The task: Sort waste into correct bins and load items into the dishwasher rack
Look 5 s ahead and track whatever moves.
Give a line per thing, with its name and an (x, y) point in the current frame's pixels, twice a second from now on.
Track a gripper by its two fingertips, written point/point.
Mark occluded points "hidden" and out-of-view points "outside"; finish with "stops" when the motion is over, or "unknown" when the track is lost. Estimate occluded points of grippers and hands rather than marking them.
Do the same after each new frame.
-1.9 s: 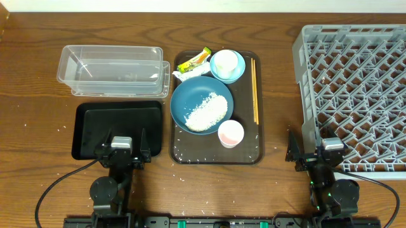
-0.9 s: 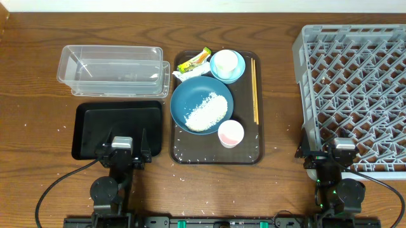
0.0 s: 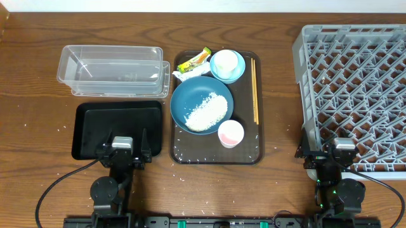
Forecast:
robot's left gripper: (115, 128)/(145, 130) (165, 138)/(186, 159) (170, 139)/(188, 164) (162, 122)/(181, 141) (162, 104)/(180, 119) (165, 90)/(184, 102) (172, 88)/(203, 98) (167, 87)/(198, 93) (168, 98)/(198, 103) (174, 103)/(203, 104) (191, 90)/(218, 88)

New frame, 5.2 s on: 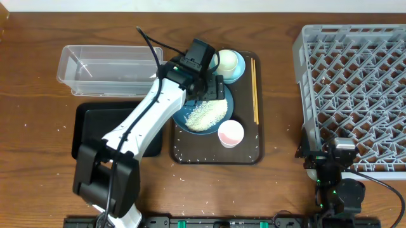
robot's left gripper: (195, 93)/(222, 90) (212, 98)/(238, 97) (212, 99)/(241, 100) (213, 94)/(242, 96) (214, 101)/(236, 103) (219, 102)/(233, 103) (224, 104)/(236, 106) (227, 106)/(231, 107) (228, 107)/(229, 107) (229, 105)/(230, 105) (228, 103)/(229, 104)

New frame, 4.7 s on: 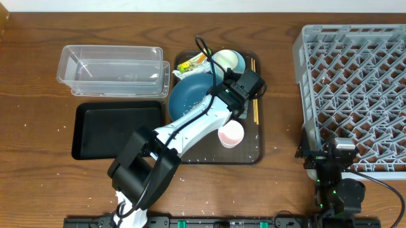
dark blue plate: (200, 102) (198, 99) (195, 95) (188, 92) (164, 98) (146, 111) (140, 115) (143, 117) (146, 116) (141, 114) (138, 111)
white rice: (204, 111) (200, 108) (193, 105) (180, 101) (162, 114) (143, 125) (135, 127) (137, 129) (140, 129) (136, 126) (131, 124)
robot's left gripper: (229, 103)/(230, 104) (227, 102)/(227, 102) (225, 97)/(225, 97) (219, 92)/(220, 92) (190, 87)/(190, 87) (167, 89)/(168, 88) (155, 88)/(156, 88) (159, 90)/(159, 90) (160, 90)/(161, 89) (148, 85)/(149, 84) (140, 82)/(140, 81)

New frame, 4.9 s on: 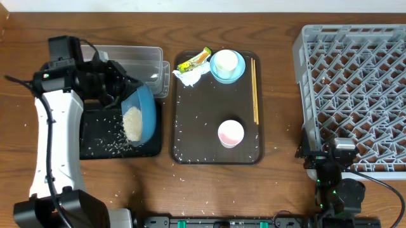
dark blue plate: (138, 113) (138, 106) (136, 105) (133, 107) (130, 110) (126, 110) (127, 112) (129, 113) (136, 113) (153, 110) (169, 108)
white rice: (132, 125) (129, 123) (127, 125) (126, 129) (125, 134) stops
robot's left gripper: (140, 83)/(141, 83) (138, 79)/(138, 78) (130, 79)/(130, 79) (119, 86)/(119, 85) (117, 86)/(117, 85) (112, 87)/(112, 87) (111, 91)/(111, 90) (111, 90)/(111, 90) (116, 92)/(115, 92) (127, 96)/(127, 96) (170, 91)/(170, 91)

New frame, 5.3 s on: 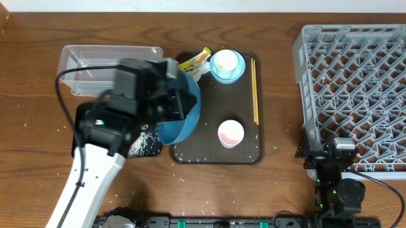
dark blue plate: (178, 106) (185, 97) (192, 98) (200, 103) (206, 105) stops
robot's left gripper: (195, 99)/(196, 99) (207, 80)/(207, 80) (219, 90)/(220, 90) (224, 96)/(229, 96) (221, 92)/(230, 91) (157, 84)/(176, 76) (91, 105)/(110, 84) (86, 120)/(106, 95) stops
robot's right gripper: (304, 128)/(340, 130) (304, 128)/(340, 130) (304, 128)/(340, 130) (304, 128)/(340, 130) (304, 128)/(340, 130) (304, 128)/(340, 130) (304, 128)/(340, 130) (304, 128)/(340, 130) (304, 128)/(340, 130) (287, 133)/(314, 128) (273, 146)/(277, 143)

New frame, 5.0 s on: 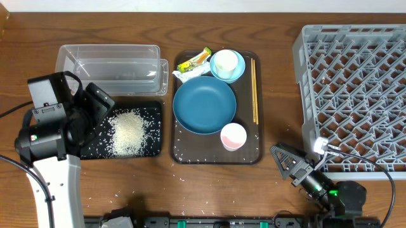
robot's right gripper: (273, 146)/(277, 143) (279, 145)/(283, 135) (276, 120)/(293, 121) (237, 132)/(268, 126) (209, 134)/(241, 126) (204, 131)/(236, 124) (204, 130)/(233, 124) (208, 134)/(228, 131) (213, 139)/(224, 137) (216, 140)/(224, 139) (217, 141)/(225, 140)

